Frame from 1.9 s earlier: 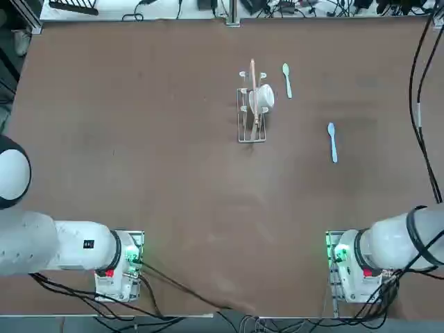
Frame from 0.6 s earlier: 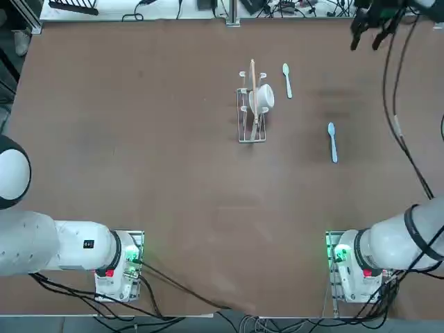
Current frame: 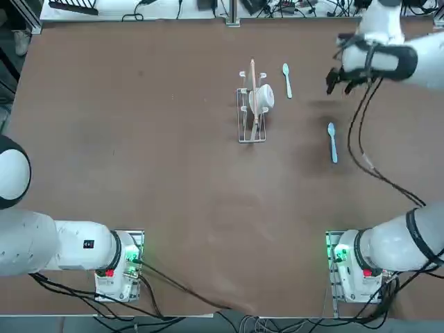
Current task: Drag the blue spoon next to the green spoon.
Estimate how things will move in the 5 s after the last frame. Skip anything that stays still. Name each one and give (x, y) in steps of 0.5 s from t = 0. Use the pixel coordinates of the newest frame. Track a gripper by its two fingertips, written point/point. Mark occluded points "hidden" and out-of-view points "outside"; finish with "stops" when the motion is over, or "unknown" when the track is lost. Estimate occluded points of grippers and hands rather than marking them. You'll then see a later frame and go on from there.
blue spoon: (333, 142) (333, 142) (333, 142) (333, 142) (333, 142) (333, 142) (333, 142) (333, 142) (331, 133) (329, 111) (325, 87)
right gripper: (328, 94)/(346, 94) (326, 125)/(343, 126) (325, 132)/(342, 133) (325, 139)/(341, 140) (325, 144)/(340, 145) (327, 144)/(338, 144) (329, 144)/(336, 144) (330, 144)/(336, 144) (327, 135)/(334, 135) (325, 113)/(332, 113) (322, 89)/(328, 89)

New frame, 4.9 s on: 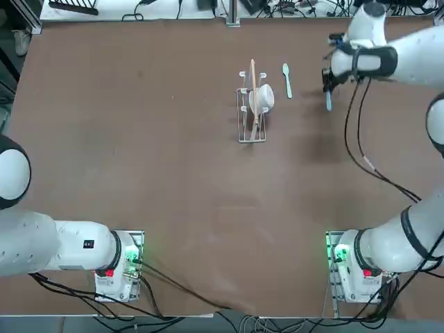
blue spoon: (327, 89) (317, 80) (309, 74) stops
right gripper: (324, 92)/(331, 92) (314, 83)/(321, 82) (306, 76)/(313, 76) (306, 77)/(313, 77) (305, 77)/(313, 77) (306, 66)/(319, 65) (328, 35)/(347, 35) (356, 18)/(378, 19) (373, 20)/(398, 23) (374, 28)/(400, 31) (374, 27)/(400, 29)

